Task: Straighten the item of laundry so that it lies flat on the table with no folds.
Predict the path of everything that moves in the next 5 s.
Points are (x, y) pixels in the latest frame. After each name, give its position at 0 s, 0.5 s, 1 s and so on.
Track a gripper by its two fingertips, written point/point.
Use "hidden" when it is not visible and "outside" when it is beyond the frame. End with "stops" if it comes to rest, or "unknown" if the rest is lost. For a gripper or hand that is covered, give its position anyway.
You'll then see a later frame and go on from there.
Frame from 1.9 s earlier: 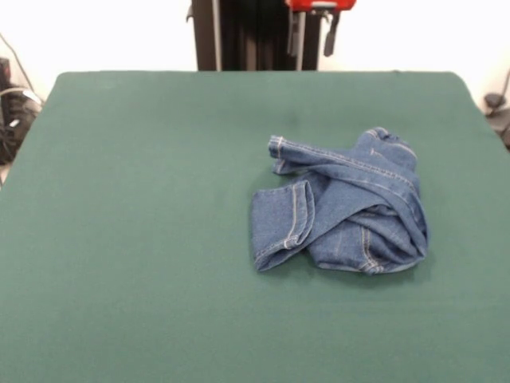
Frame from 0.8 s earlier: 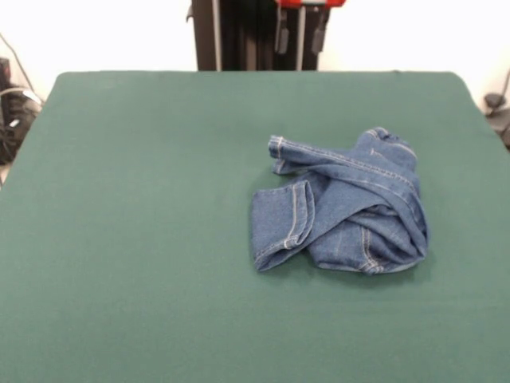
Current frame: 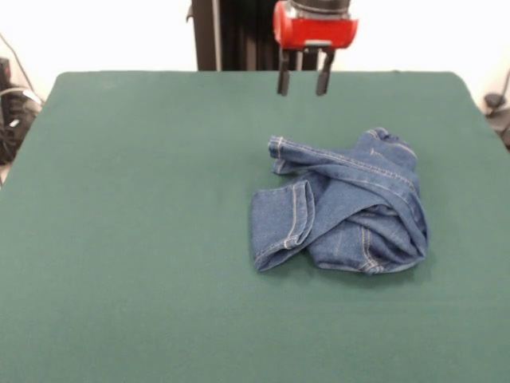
blue jeans: (349, 207) (349, 207) (349, 207) (349, 208) (349, 209) (348, 210) (348, 207) (344, 202) (340, 195) (333, 184) (323, 176)
gripper: (319, 95)/(291, 95) (321, 116)/(293, 117) (325, 135)/(296, 136) (335, 152)/(305, 154) (333, 168)/(304, 169) (319, 179)/(319, 179) (318, 172)/(318, 172) (316, 139)/(316, 139) (317, 129)/(317, 129) (317, 110)/(317, 110) (317, 97)/(317, 97)

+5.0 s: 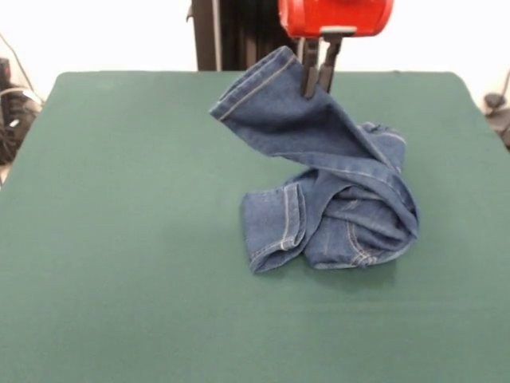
blue jeans: (326, 176) (300, 183) (281, 183) (287, 186) (285, 185) (260, 180) (216, 180) (198, 183) (187, 185) (177, 188) (175, 195)
gripper: (318, 97)/(318, 97) (252, 122)/(252, 122) (182, 146)/(182, 146) (195, 154)/(195, 154) (196, 149)/(196, 149) (162, 139)/(162, 139) (97, 137)/(97, 137) (58, 141)/(58, 141) (36, 141)/(36, 141) (5, 140)/(5, 140) (7, 161)/(7, 161)

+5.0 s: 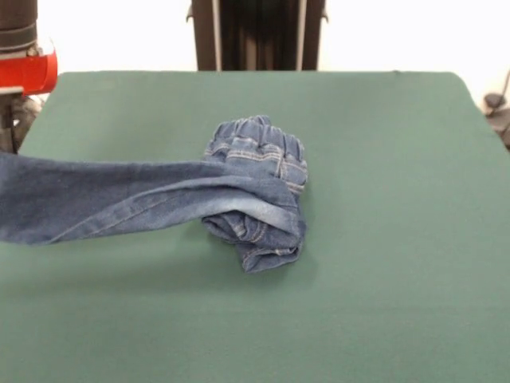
blue jeans: (175, 195) (178, 199) (181, 205) (182, 207) (182, 207) (186, 211) (178, 217) stops
gripper: (8, 162)/(8, 162) (33, 183)/(33, 183) (62, 184)/(22, 194) (64, 185)/(24, 195) (94, 189)/(56, 201) (125, 185)/(88, 197) (142, 164)/(106, 177) (165, 148)/(131, 159) (187, 143)/(154, 154) (202, 132)/(170, 143) (220, 126)/(189, 136)

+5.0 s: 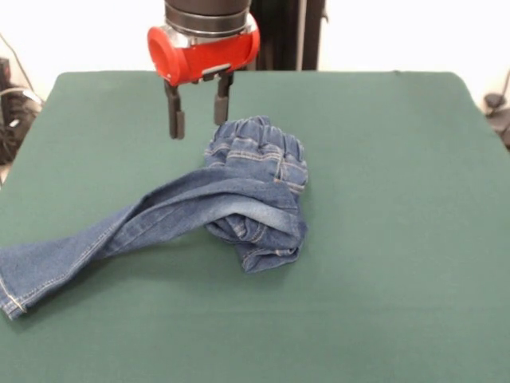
gripper: (219, 126)/(188, 136) (239, 124)/(207, 133) (262, 126)/(231, 134) (268, 139)/(237, 145) (262, 158)/(232, 164) (264, 168)/(236, 175) (260, 189)/(238, 195) (249, 193)/(249, 193) (249, 191)/(249, 191) (252, 169)/(252, 169) (251, 156)/(251, 156)

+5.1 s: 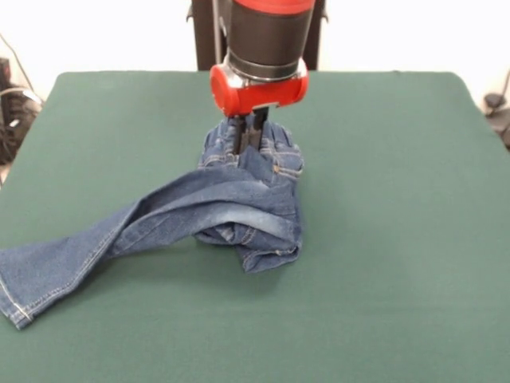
blue jeans: (176, 219) (176, 217) (179, 216) (183, 197) (185, 177) (187, 157) (193, 131) (198, 102) (208, 80) (218, 63) (236, 41)
gripper: (251, 155)/(251, 155) (251, 136)/(251, 136) (258, 107)/(258, 107) (252, 64)/(252, 64) (250, 15)/(250, 15) outside outside outside outside outside outside

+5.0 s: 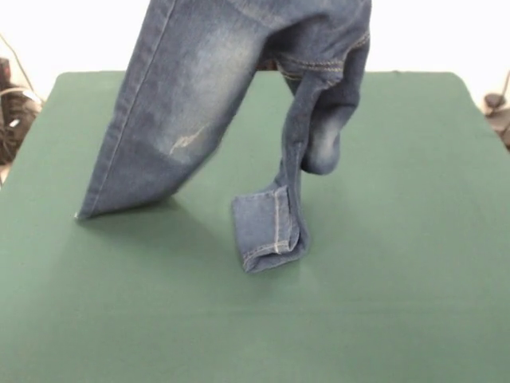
blue jeans: (236, 41) (241, 18) (240, 3) (245, 9) (254, 24) (266, 40) (276, 51) (274, 70) (259, 97) (230, 123) (218, 136)

